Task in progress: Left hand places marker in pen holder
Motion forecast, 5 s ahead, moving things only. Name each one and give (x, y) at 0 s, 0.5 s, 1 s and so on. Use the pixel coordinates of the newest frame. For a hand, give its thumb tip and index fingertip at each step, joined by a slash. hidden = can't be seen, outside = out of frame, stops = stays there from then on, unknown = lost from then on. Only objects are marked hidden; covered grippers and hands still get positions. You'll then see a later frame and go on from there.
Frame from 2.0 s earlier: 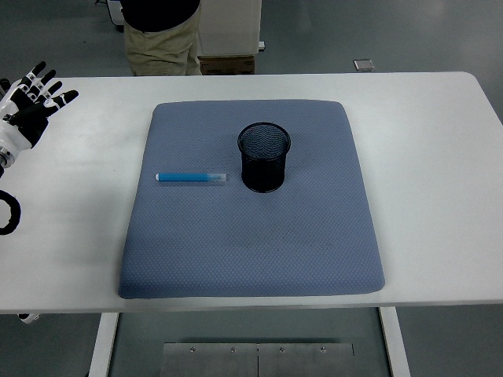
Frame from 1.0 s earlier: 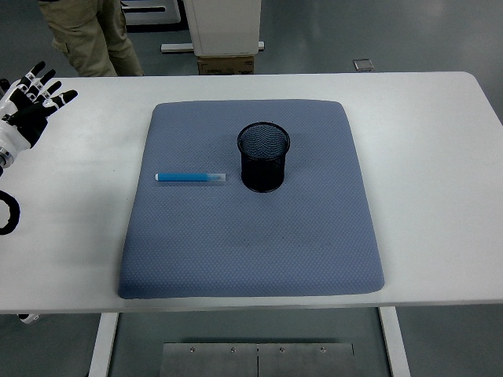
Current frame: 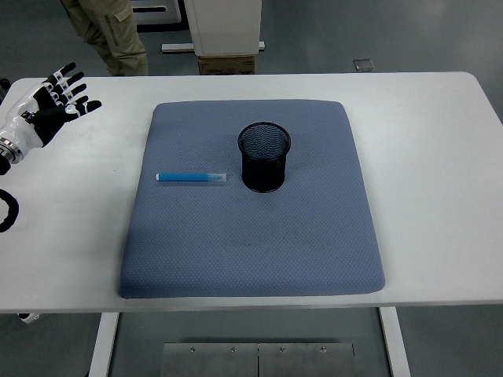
black and white robot hand: (101, 104)/(75, 64) (136, 125)/(125, 77) (145, 144)/(144, 88) (150, 173)/(157, 115) (138, 184)/(152, 126) (146, 180)/(165, 121) (165, 189)/(193, 131) (179, 191)/(214, 139) (195, 199)/(234, 149) (191, 203)/(230, 156) (191, 196)/(225, 163)

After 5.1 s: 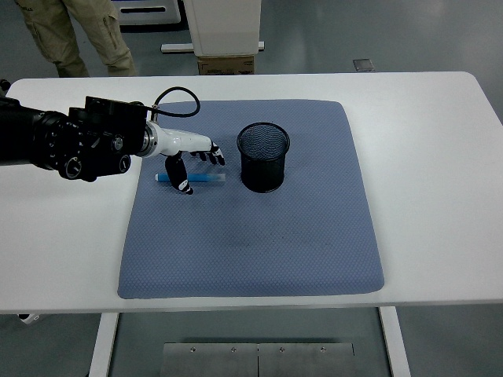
blue marker: (191, 177) (190, 178) (190, 178) (193, 177) (194, 178) (193, 177) (196, 164) (207, 133) (230, 107) (277, 119) (298, 129)
black and white robot hand: (192, 193)/(224, 164) (198, 187)/(219, 172) (202, 183)/(218, 175) (204, 183)/(217, 179) (204, 185)/(216, 181) (204, 184)/(216, 181) (207, 171)/(219, 168) (218, 139)/(230, 136) (242, 111)/(254, 107) (287, 121)/(300, 113) (308, 128)/(320, 119)

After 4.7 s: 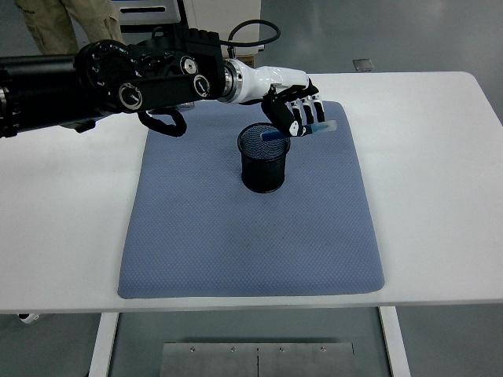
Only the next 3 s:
blue marker: (299, 131) (297, 129) (265, 159) (266, 156) stops
black and white robot hand: (308, 131)/(321, 122) (307, 126)/(320, 116) (283, 130)/(307, 61) (230, 82)/(227, 24) (170, 50)/(148, 6) (122, 45)/(94, 16) (110, 46)/(83, 24)

